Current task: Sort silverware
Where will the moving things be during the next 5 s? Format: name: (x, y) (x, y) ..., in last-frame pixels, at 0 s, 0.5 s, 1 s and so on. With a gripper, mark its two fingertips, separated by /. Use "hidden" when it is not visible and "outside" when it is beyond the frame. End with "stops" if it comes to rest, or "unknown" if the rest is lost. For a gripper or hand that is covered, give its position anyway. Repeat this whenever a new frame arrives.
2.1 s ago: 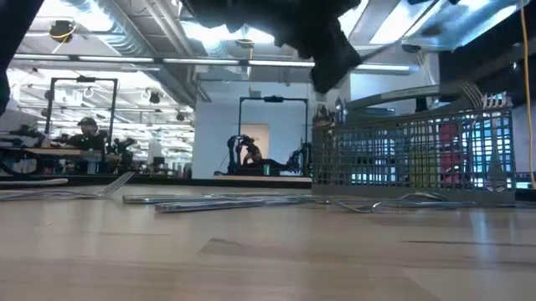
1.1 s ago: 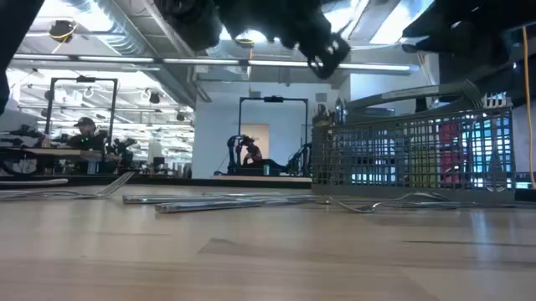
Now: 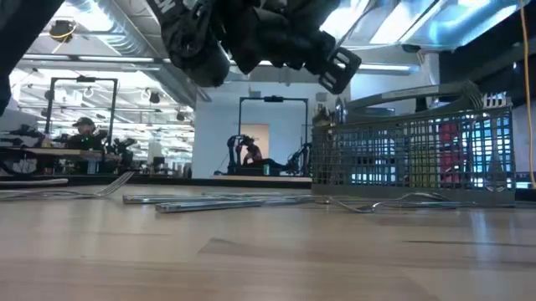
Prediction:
silver fork: (353, 28) (349, 24) (344, 21) (340, 21) (340, 23) (341, 23) (349, 23) (389, 20) (450, 24) (460, 49) (463, 54)
left gripper: (339, 48)/(334, 44) (338, 44)/(332, 41) (336, 40)/(331, 38) (335, 43)/(330, 40) (335, 43)/(330, 40) (336, 43)/(331, 40) (346, 52)/(323, 39) (322, 64)/(295, 49) (281, 77)/(264, 69) (257, 96)/(250, 92) (259, 96)/(252, 92)
right gripper: outside outside (362, 2)/(368, 10) (332, 8)/(339, 20) (340, 8)/(346, 18) (343, 16)/(345, 20) (347, 6)/(349, 11) (394, 0)/(398, 3) (445, 9)/(448, 12) (451, 43)/(453, 48) (452, 46)/(454, 51)

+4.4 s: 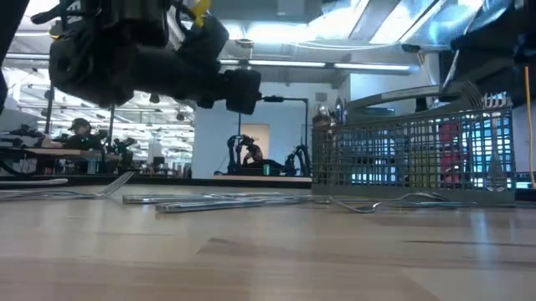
silver fork: (460, 48) (462, 53) (465, 58) (471, 66) (480, 75) (494, 74) (501, 50) (454, 14) (431, 17) (422, 16) (419, 15)
left gripper: (257, 96)/(250, 92) (259, 96)/(251, 92) (260, 96)/(253, 92) (265, 95)/(260, 91) (274, 94)/(270, 88) (284, 89)/(281, 84) (319, 64)/(316, 60) (396, 10)/(391, 5) (407, 14)/(402, 9) (425, 13)/(418, 9) (429, 4)/(422, 1)
right gripper: (451, 43)/(452, 48) (452, 46)/(454, 51) (453, 49)/(455, 54) (460, 59)/(462, 64) (471, 74)/(473, 79) (486, 81)/(489, 86) (503, 75)/(506, 82) outside (445, 3)/(452, 14) (432, 0)/(444, 12) (429, 0)/(442, 9)

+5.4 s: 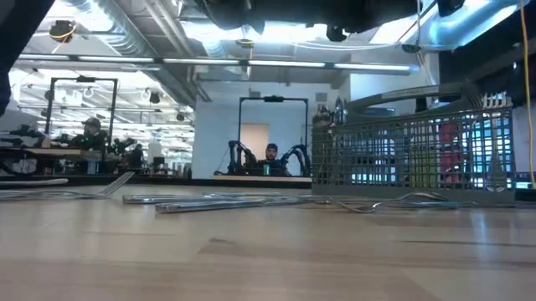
silver fork: (419, 15) (439, 64) (457, 82) (465, 101) (469, 120) (472, 135) stops
left gripper: (425, 8)/(420, 4) (400, 54)/(394, 49) (402, 59)/(396, 55) (385, 67)/(379, 62) (342, 85)/(337, 81) (289, 108)/(285, 103) (194, 144)/(194, 139) (126, 168)/(129, 162) (99, 173)/(103, 166) (73, 178)/(78, 171) (57, 181)/(63, 173)
right gripper: (429, 0)/(442, 12) (428, 63)/(430, 67) (450, 86)/(454, 91) (456, 87)/(461, 96) (443, 66)/(450, 85) (421, 50)/(429, 76) (359, 56)/(364, 70) (332, 62)/(335, 68) (356, 68)/(361, 74) (381, 75)/(387, 80) (412, 51)/(428, 59)

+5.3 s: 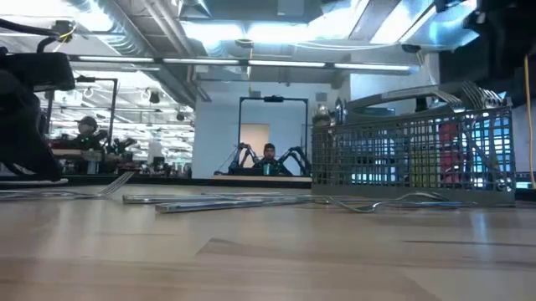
silver fork: (472, 135) (471, 135) (443, 136) (400, 139) stops
silver fork: (70, 191) (70, 191) (70, 191) (70, 191) (70, 191) (70, 191) (65, 191) (74, 190) (119, 154) (164, 119) (209, 84)
gray cutlery basket: (414, 149) (414, 149) (392, 149) (357, 149) stops
left gripper: (57, 181)/(63, 173) (57, 181)/(65, 176) (57, 181)/(66, 177) (64, 173)/(73, 170) (61, 168)/(73, 164) (59, 192)/(69, 186) (57, 200)/(66, 195) (60, 198)/(68, 193) (117, 157)/(122, 152) (173, 117)/(177, 112) (229, 76)/(231, 71)
right gripper: (436, 8)/(466, 23) (488, 76)/(504, 88) (482, 120)/(490, 129) (424, 112)/(431, 118) (399, 53)/(404, 58) (403, 20)/(407, 25) (403, 20)/(407, 25) (403, 20)/(407, 25) (373, 24)/(377, 32) (343, 28)/(346, 40) (312, 32)/(316, 47)

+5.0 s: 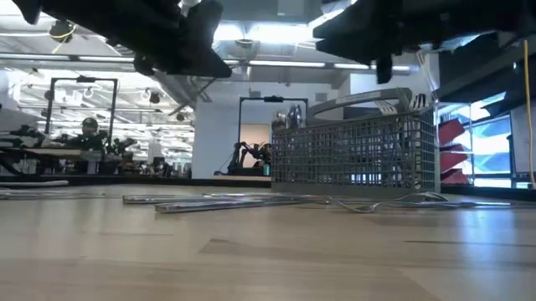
silver fork: (209, 84) (229, 85) (229, 83) (229, 81) (230, 81) (231, 81) (236, 82) (242, 84) (250, 70) (312, 55) (402, 68)
left gripper: (229, 76)/(231, 71) (244, 80)/(246, 75) (244, 78)/(247, 73) (244, 76)/(247, 71) (245, 75)/(247, 70) (245, 77)/(247, 72) (245, 79)/(248, 74) (245, 79)/(248, 74) (246, 80)/(247, 73) (245, 86)/(245, 79) (243, 95)/(245, 89)
right gripper: (312, 32)/(316, 47) (260, 48)/(270, 59) (257, 51)/(262, 63) (253, 55)/(254, 67) (251, 58)/(255, 71) (247, 61)/(256, 74) (241, 63)/(247, 74) (238, 61)/(240, 69) (247, 47)/(250, 53) (308, 32)/(310, 37) (389, 55)/(392, 60)

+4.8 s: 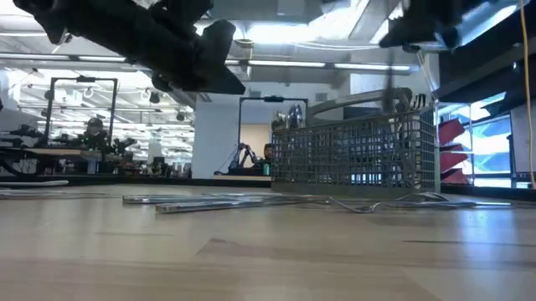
silver fork: (391, 59) (419, 83) (418, 123) (416, 131) stops
left gripper: (243, 94)/(245, 89) (243, 96)/(245, 91) (245, 97)/(247, 92) (211, 96)/(213, 91) outside outside outside outside outside outside outside
right gripper: (379, 42)/(381, 47) (406, 74)/(408, 79) (401, 61)/(410, 72) (393, 34)/(399, 53) (377, 18)/(380, 41) (359, 17)/(361, 30) (350, 30)/(353, 34) (350, 35)/(353, 40) stops

